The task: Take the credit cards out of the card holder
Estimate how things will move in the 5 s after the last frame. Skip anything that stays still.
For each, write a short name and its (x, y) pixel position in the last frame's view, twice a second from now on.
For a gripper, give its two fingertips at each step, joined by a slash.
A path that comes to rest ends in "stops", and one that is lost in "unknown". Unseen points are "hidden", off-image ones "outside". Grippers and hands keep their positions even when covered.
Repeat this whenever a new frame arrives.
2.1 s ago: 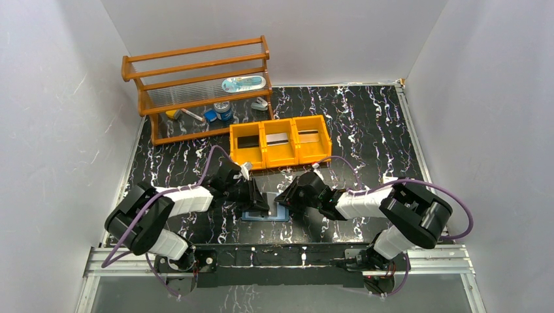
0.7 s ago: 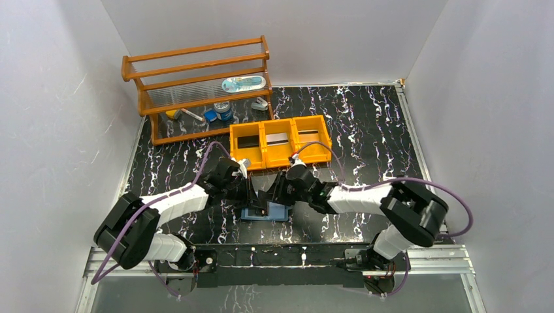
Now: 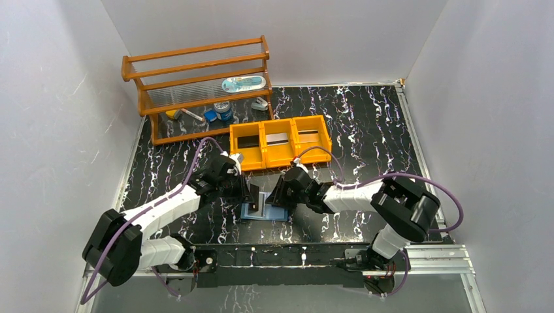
first black credit card: (254, 198) (250, 198) (251, 197) (250, 192) (249, 179) (255, 174) (259, 176) (260, 177) (261, 179) (264, 178) (264, 167)
left gripper: (252, 202)/(254, 199) (248, 202)/(249, 199) (248, 202)/(250, 198) (248, 197)/(250, 194) (247, 185)/(249, 182) (252, 180)/(253, 177) (257, 182)/(257, 178) (259, 183)/(259, 179) (259, 183)/(259, 178) (246, 179)/(249, 172) (221, 175)/(224, 168)
right gripper: (268, 204)/(266, 201) (258, 199)/(255, 196) (264, 203)/(261, 199) (271, 202)/(266, 197) (280, 196)/(272, 188) (281, 185)/(273, 178) (270, 182)/(267, 176) (265, 180)/(264, 176) (265, 180)/(264, 177) (267, 179)/(267, 176) (267, 168)/(267, 165)

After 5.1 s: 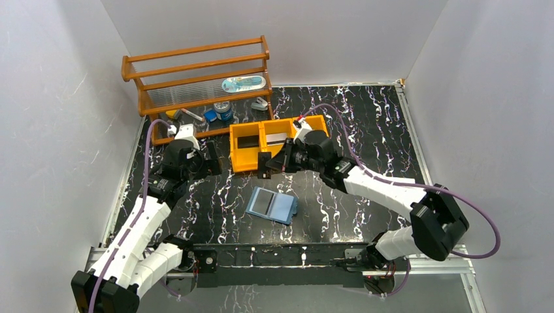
first black credit card: (264, 165) (252, 149) (240, 144) hidden hidden hidden hidden hidden hidden (248, 142) (248, 142)
left gripper: (219, 175)/(221, 168) (216, 175)/(217, 167) (213, 174)/(214, 167) (210, 174)/(211, 166) (196, 175)/(200, 166) (193, 175)/(197, 166) (190, 176)/(194, 167) (190, 176)/(193, 168) (190, 176)/(193, 168) (190, 176)/(193, 168) (204, 175)/(207, 168)
right gripper: (267, 166)/(267, 163) (255, 150)/(255, 146) (241, 148)/(242, 144) (242, 153)/(244, 149) (243, 150)/(246, 146) (243, 150)/(246, 146) (243, 150)/(247, 146) (243, 150)/(247, 146) (243, 149)/(248, 145) (240, 139)/(235, 130) (278, 176)/(273, 165)

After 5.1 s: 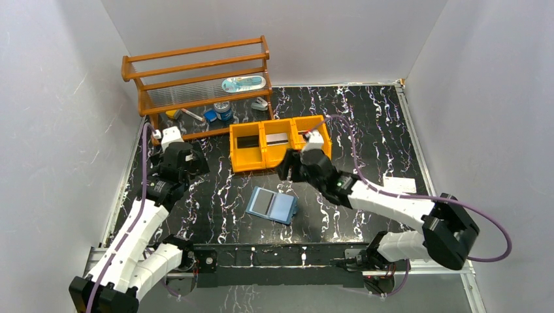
left gripper: (205, 175)/(209, 168) (232, 184)/(236, 179) (253, 196)/(258, 194) (255, 204)/(260, 203) (252, 213)/(257, 209) (256, 203)/(261, 201) (259, 204)/(264, 202) (259, 206)/(263, 203) stops
right gripper: (282, 180)/(278, 169) (284, 193)/(276, 185) (277, 198)/(271, 193) (271, 199)/(266, 195) (269, 197)/(265, 194) (270, 198)/(266, 194) (271, 199)/(267, 195) stops

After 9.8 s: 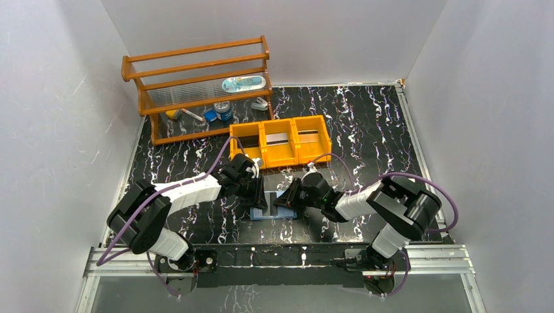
second black credit card: (269, 204) (269, 204) (268, 203) (273, 203) (279, 196) (281, 192) (278, 191) (275, 189) (273, 191) (269, 184) hidden
left gripper: (264, 209)/(267, 207) (263, 209)/(266, 207) (262, 209)/(266, 207) (263, 207)/(266, 205) (261, 198)/(267, 196) (260, 185)/(267, 181) (265, 188)/(269, 184) (270, 193)/(270, 188) (271, 193)/(271, 189) (268, 187)/(268, 183) (262, 176)/(263, 173)
right gripper: (275, 205)/(274, 201) (275, 205)/(274, 201) (274, 205)/(274, 201) (279, 204)/(278, 201) (285, 199)/(285, 196) (287, 196)/(287, 193) (284, 195)/(284, 192) (280, 194)/(280, 190) (280, 194)/(280, 190) (285, 195)/(282, 190) (290, 196)/(285, 189)

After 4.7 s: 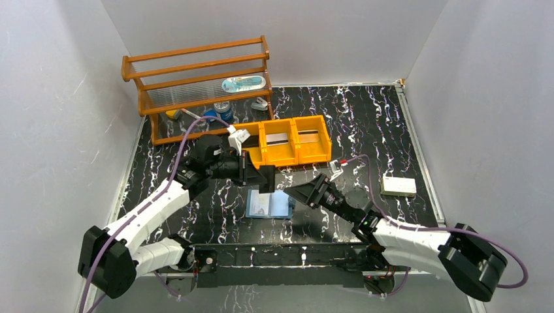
second black credit card: (267, 179) hidden hidden hidden hidden hidden hidden hidden (248, 142) stops
left gripper: (267, 182)/(267, 179) (259, 170)/(260, 167) (250, 157)/(253, 154) (245, 148)/(248, 146) (244, 148)/(248, 146) (243, 150)/(246, 147) (241, 156)/(247, 151) (240, 158)/(252, 148) (243, 162)/(253, 141) (230, 183)/(236, 168) (224, 185)/(227, 174)
right gripper: (287, 195)/(283, 189) (292, 196)/(286, 189) (297, 197)/(290, 188) (301, 197)/(292, 188) (302, 197)/(293, 187) (303, 197)/(295, 187) (305, 196)/(296, 186) (304, 197)/(296, 186) (299, 197)/(291, 188) (281, 194)/(272, 185) (257, 197)/(252, 183)

